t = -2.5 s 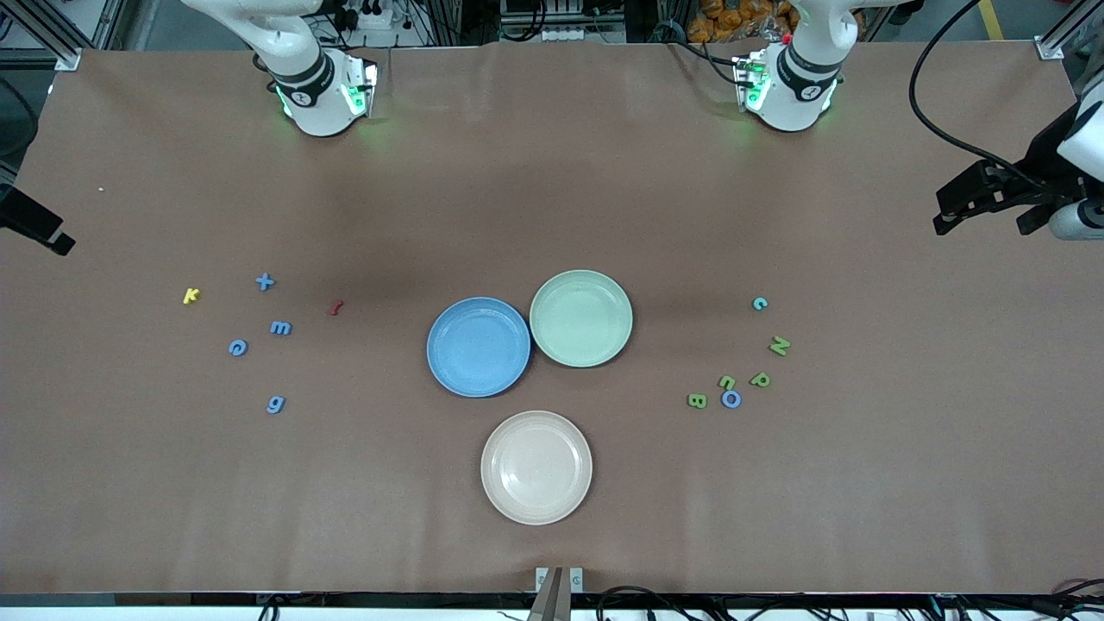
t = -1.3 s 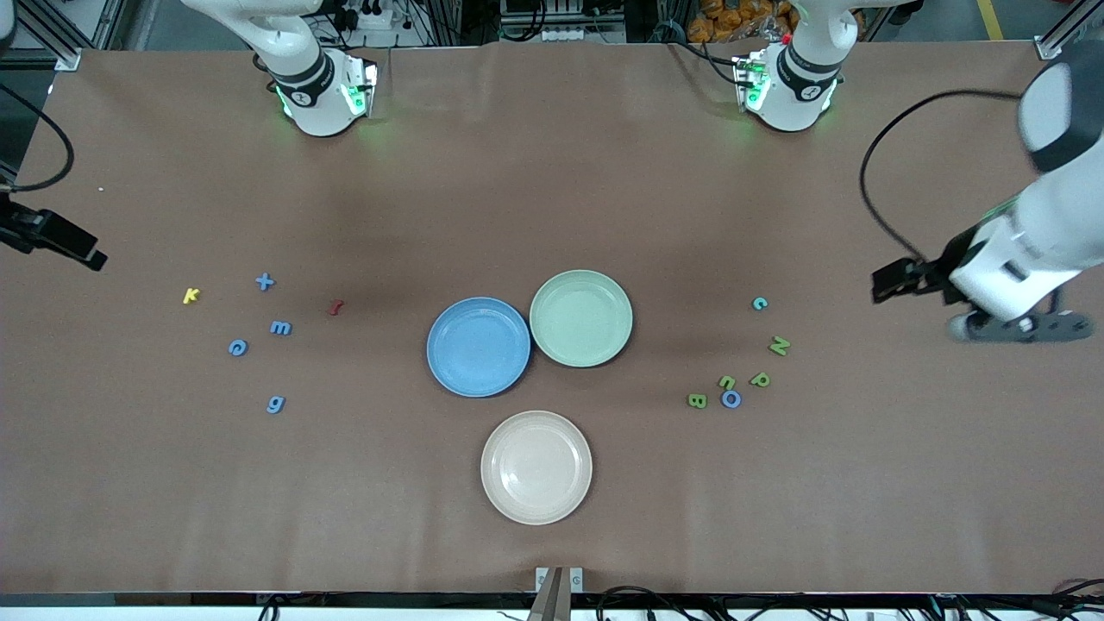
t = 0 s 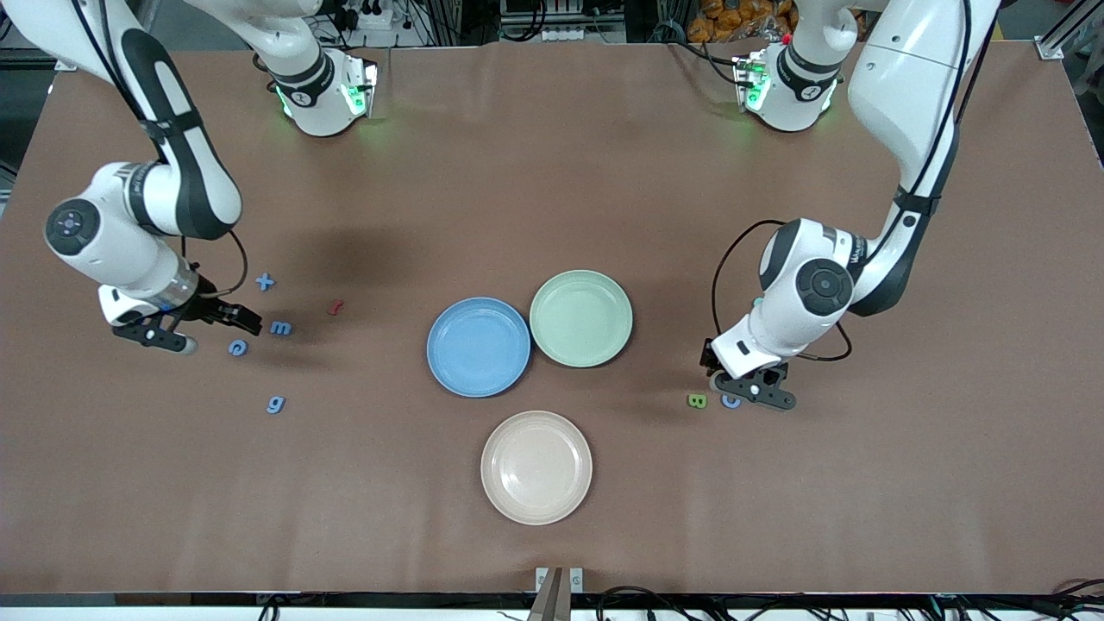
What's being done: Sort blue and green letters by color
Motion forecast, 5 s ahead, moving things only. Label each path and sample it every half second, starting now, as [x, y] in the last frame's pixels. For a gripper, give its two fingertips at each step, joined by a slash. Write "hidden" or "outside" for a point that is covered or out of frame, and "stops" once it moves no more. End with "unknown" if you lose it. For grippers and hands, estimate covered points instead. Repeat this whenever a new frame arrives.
blue letter E: [281, 328] [281, 328] [281, 328] [281, 328] [287, 330] [316, 340] [401, 335] [461, 344] [466, 351] [469, 358] [471, 362]
robot's left gripper: [710, 373]/[741, 382] [691, 382]/[721, 393] [686, 388]/[714, 392] [682, 396]/[708, 396] [682, 401]/[707, 401] [683, 401]/[709, 402] [684, 400]/[707, 401] [688, 401]/[705, 402] [660, 393]/[677, 394] [586, 338]/[603, 337] [566, 324]/[604, 317]
robot's right gripper: [216, 321]/[258, 331] [252, 326]/[292, 334] [263, 320]/[302, 328] [272, 327]/[293, 331] [270, 329]/[287, 333] [296, 337]/[313, 343] [394, 333]/[412, 339] [444, 334]/[469, 343] [411, 330]/[451, 348] [301, 363]/[340, 381] [240, 386]/[280, 403]

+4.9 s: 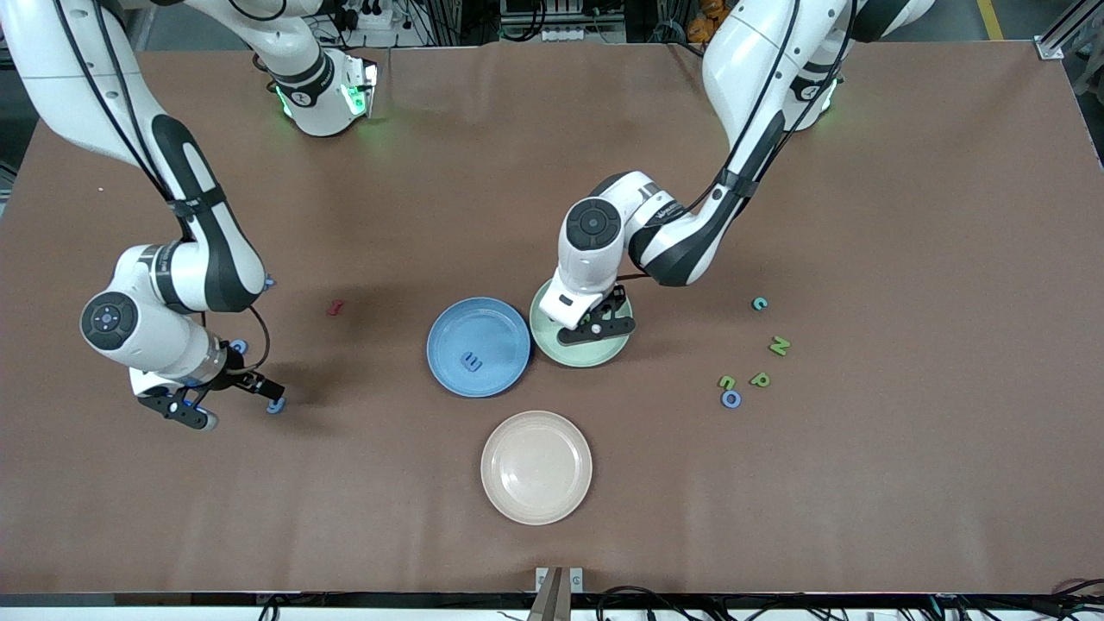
blue lowercase letter g: [276, 405] [276, 405] [276, 405] hidden hidden hidden hidden [495, 321] stops
robot's left gripper: [567, 321]/[597, 315] [596, 348]/[644, 345] [678, 373]/[726, 381] [700, 371]/[747, 379] [702, 370]/[746, 378] [700, 371]/[741, 378] [703, 372]/[739, 378] [709, 374]/[739, 380] [721, 379]/[748, 384] [726, 382]/[739, 384] [710, 378]/[723, 380]
robot's right gripper: [239, 377]/[279, 395] [252, 395]/[290, 411] [257, 401]/[285, 411] [265, 407]/[276, 411] [283, 395]/[295, 399] [390, 369]/[403, 372] [477, 334]/[491, 336] [443, 330]/[487, 342] [330, 362]/[374, 379] [216, 372]/[259, 389] [211, 360]/[252, 374]

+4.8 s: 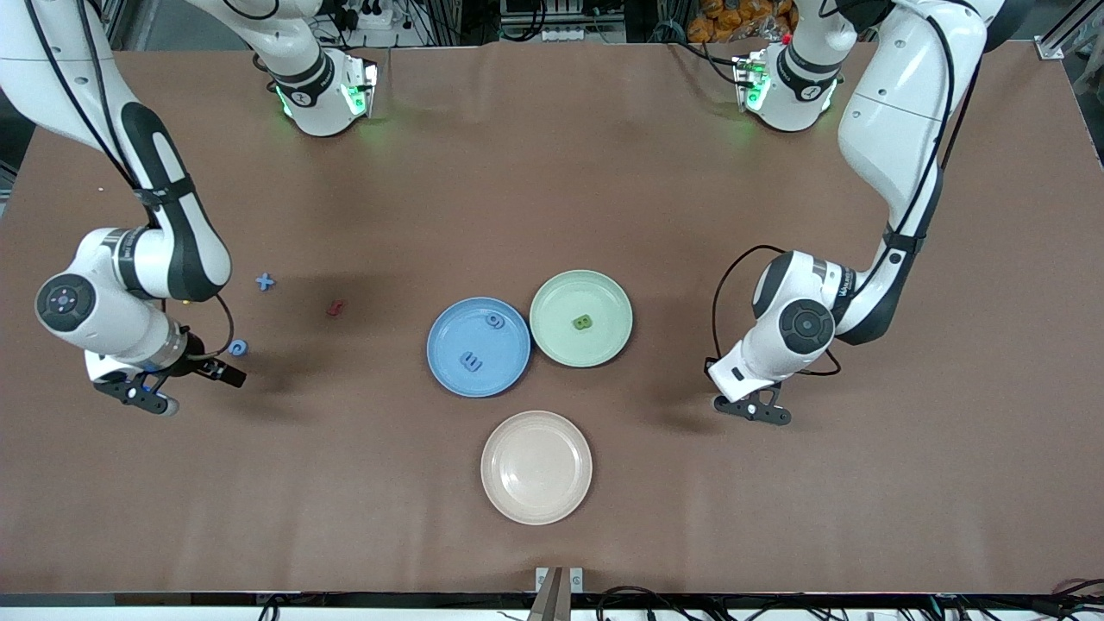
round blue letter G: [238, 347] [238, 347] [238, 347] [238, 347] hidden hidden hidden hidden hidden [473, 342] [473, 342]
robot's left gripper: [722, 383]/[734, 385] [661, 353]/[675, 354] [584, 314]/[604, 314] [637, 351]/[685, 353] [724, 358]/[769, 377] [743, 358]/[782, 379] [751, 362]/[785, 382] [750, 365]/[780, 382] stops
robot's right gripper: [199, 365]/[240, 381] [218, 348]/[258, 361] [211, 342]/[251, 355] [220, 344]/[255, 356] [230, 350]/[244, 355] [237, 358]/[252, 363] [340, 366]/[357, 370] [424, 348]/[441, 348] [436, 346]/[475, 349] [338, 355]/[386, 359] [262, 335]/[310, 327]

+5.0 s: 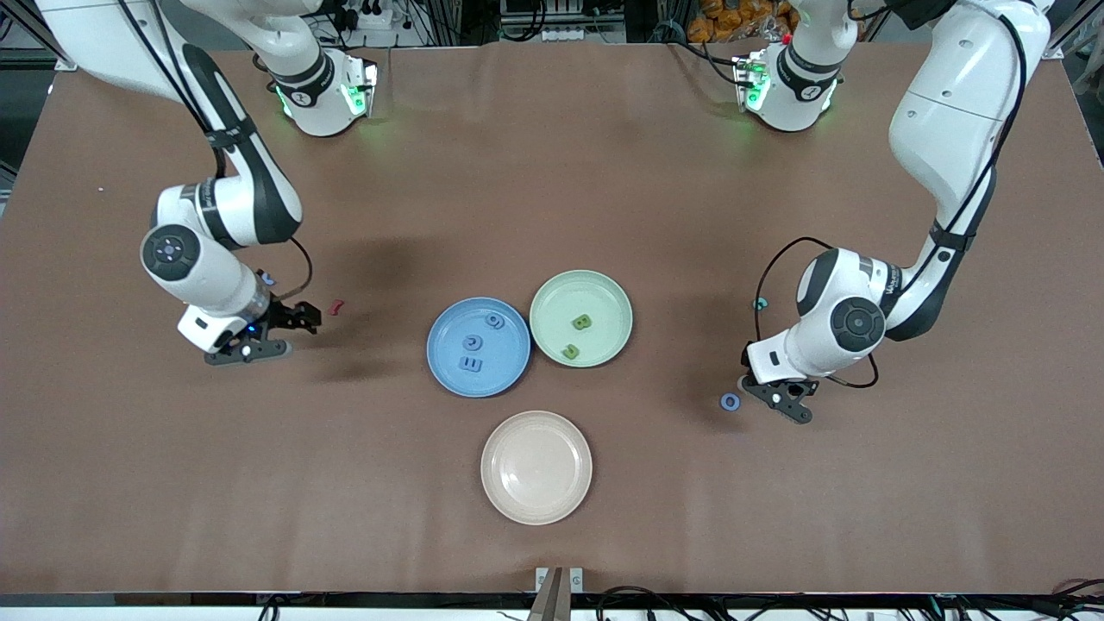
blue letter X: [264, 281] [264, 281] [264, 281] [264, 281] [264, 281] [264, 281] [264, 281] [262, 284] [255, 291] [261, 305] [324, 327]
robot's left gripper: [751, 372]/[774, 385] [756, 377]/[769, 385] [706, 367]/[719, 372] [606, 324]/[620, 326] [585, 312]/[623, 313] [684, 328]/[734, 338] [740, 327]/[783, 349] [757, 323]/[796, 346] [765, 329]/[800, 349] [764, 332]/[794, 349] [765, 337]/[791, 352]
robot's right gripper: [266, 338]/[314, 331] [242, 298]/[287, 283] [233, 284]/[272, 262] [246, 283]/[283, 260] [255, 287]/[292, 264] [249, 288]/[286, 264] [257, 291]/[277, 278] [258, 290]/[273, 281] [249, 298]/[263, 291] [243, 309]/[258, 301] [319, 335]/[335, 329]

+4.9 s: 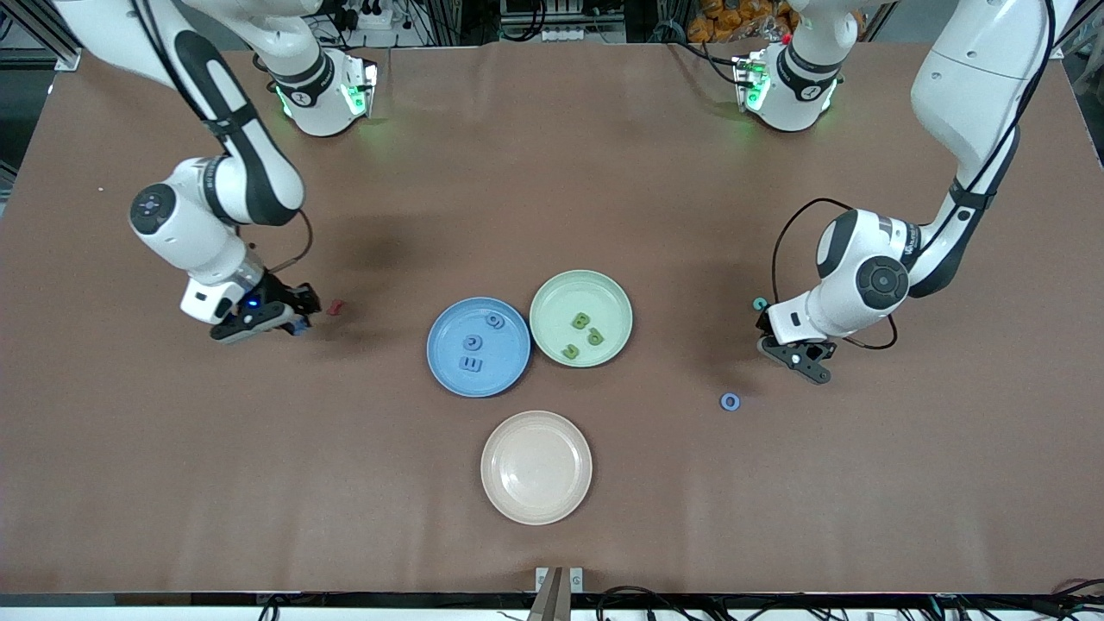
blue letter X: [300, 323] [388, 338] [457, 343] [484, 352] [490, 362] stops
robot's left gripper: [765, 335]/[792, 351] [767, 342]/[788, 354] [772, 348]/[787, 356] [740, 358]/[756, 365] [628, 334]/[645, 338] [584, 325]/[612, 328] [623, 349]/[675, 347] [740, 349]/[804, 346] [817, 309]/[884, 302] [874, 273]/[947, 267] [880, 262]/[954, 256]
robot's right gripper: [292, 330]/[308, 323] [381, 345]/[398, 340] [455, 353]/[471, 348] [454, 359]/[488, 350] [349, 368]/[393, 366] [209, 339]/[260, 342] [123, 281]/[182, 286] outside/[59, 230] outside/[46, 231] [4, 229]/[70, 241] [2, 229]/[68, 240]

